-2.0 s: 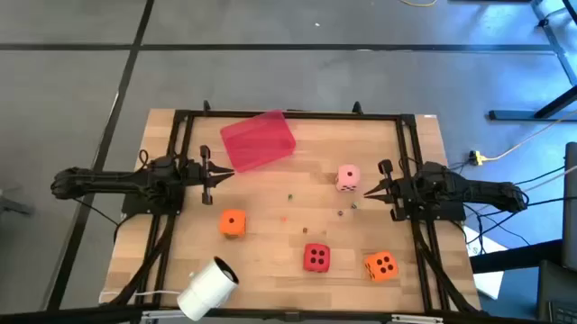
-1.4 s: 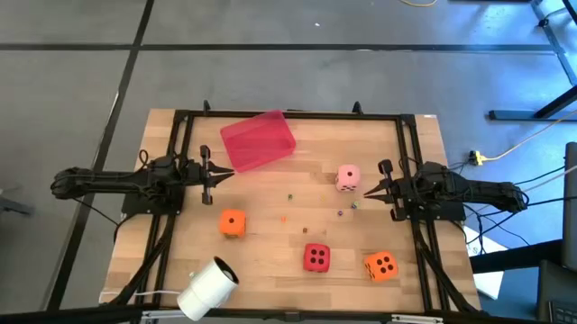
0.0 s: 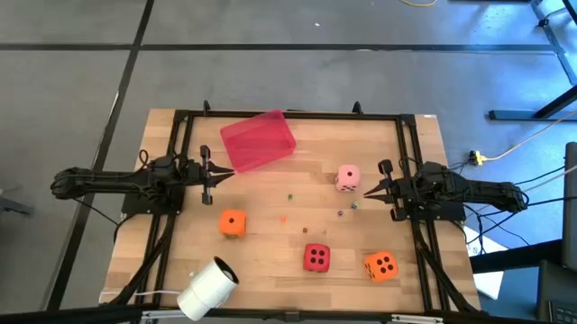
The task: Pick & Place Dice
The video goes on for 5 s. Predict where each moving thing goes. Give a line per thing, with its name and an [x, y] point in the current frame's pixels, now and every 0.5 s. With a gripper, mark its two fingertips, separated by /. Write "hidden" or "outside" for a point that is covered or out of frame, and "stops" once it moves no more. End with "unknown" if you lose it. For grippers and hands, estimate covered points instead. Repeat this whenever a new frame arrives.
robot's left gripper: [235, 170]/[235, 172] [235, 170]/[235, 172] [235, 170]/[235, 172] [235, 170]/[235, 172] [232, 167]/[232, 169] [233, 160]/[233, 167] [241, 158]/[242, 175] [245, 155]/[247, 173] [246, 155]/[248, 174] [252, 173]/[249, 193] [252, 191]/[248, 213]

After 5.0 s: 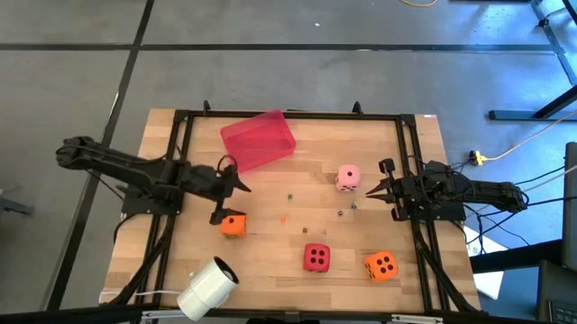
robot's left gripper: [252, 191]/[248, 213] [245, 207]/[243, 228] [239, 209]/[239, 230] [242, 209]/[239, 230] [241, 212]/[238, 233] [241, 210]/[237, 231] [238, 210]/[236, 231] [236, 207]/[236, 228] [232, 203]/[235, 223] [235, 200]/[239, 219] [239, 201]/[241, 221]

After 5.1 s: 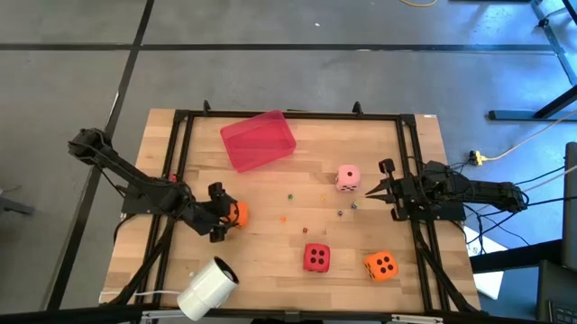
robot's left gripper: [240, 201]/[242, 221] [240, 200]/[242, 220] [243, 198]/[246, 219] [242, 192]/[247, 214] [242, 200]/[247, 223] [228, 204]/[240, 222] [220, 210]/[234, 227] stops

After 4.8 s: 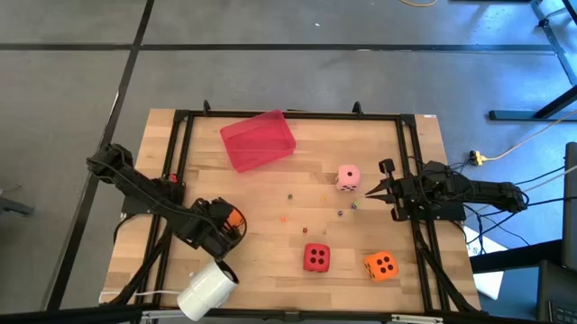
large orange die: [230, 221] [230, 221] [233, 219] [237, 209] [240, 190] [240, 159] [240, 128] [239, 131] [239, 134] stops
robot's left gripper: [223, 212]/[240, 226] [222, 211]/[240, 224] [222, 214]/[239, 227] [225, 211]/[241, 223] [238, 172]/[253, 188] [237, 132]/[251, 147] [227, 118]/[240, 133] [229, 123]/[240, 139] [230, 124]/[241, 142] stops
robot's right gripper: [366, 197]/[366, 195] [366, 197]/[366, 195] [366, 197]/[366, 195] [366, 197]/[366, 195] [366, 197]/[366, 195] [366, 197]/[366, 195] [366, 197]/[366, 195] [366, 197]/[366, 195] [366, 197]/[366, 195] [369, 200]/[369, 198] [386, 194]/[386, 192]

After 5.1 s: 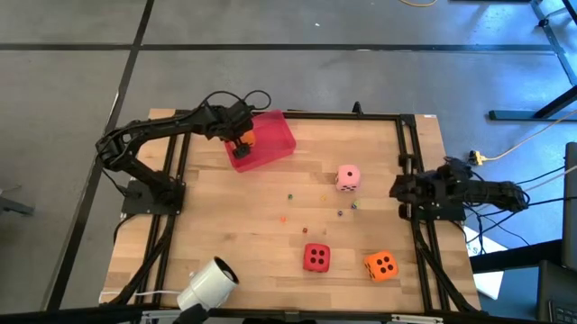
large orange die: [243, 136] [243, 133] [246, 139] [250, 135] [264, 130] [270, 125] [274, 121] [259, 133] [251, 140] stops
robot's left gripper: [234, 124]/[244, 142] [233, 120]/[244, 138] [237, 126]/[247, 143] [243, 121]/[253, 139] [260, 115]/[270, 131] [265, 113]/[276, 128] [266, 108]/[278, 123] [263, 100]/[277, 114] [245, 97]/[258, 114] [240, 113]/[252, 132] [239, 125]/[249, 144]
robot's right gripper: [392, 195]/[392, 193] [355, 152]/[355, 150] [285, 143]/[286, 142] [257, 137]/[257, 137] [263, 123]/[263, 123] [270, 126]/[270, 126] [273, 123]/[273, 123] [277, 116]/[277, 116] [295, 110]/[295, 110] [328, 137]/[328, 136] [352, 163]/[353, 162]

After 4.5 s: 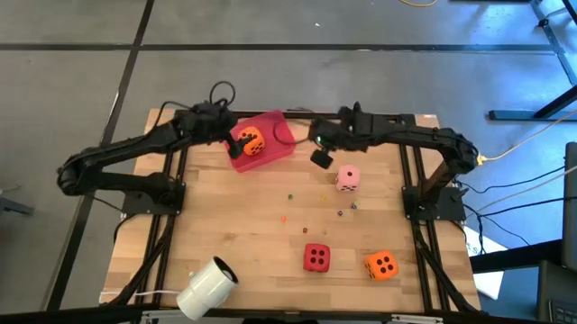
robot's left gripper: [240, 113]/[252, 132] [239, 125]/[249, 144] [239, 125]/[249, 144] [239, 124]/[249, 143] [240, 121]/[251, 140] [236, 116]/[249, 134] stops
robot's right gripper: [328, 137]/[328, 136] [352, 163]/[353, 162] [347, 167]/[352, 158] [342, 171]/[348, 153] [344, 187]/[343, 168] [347, 186]/[345, 166] stops

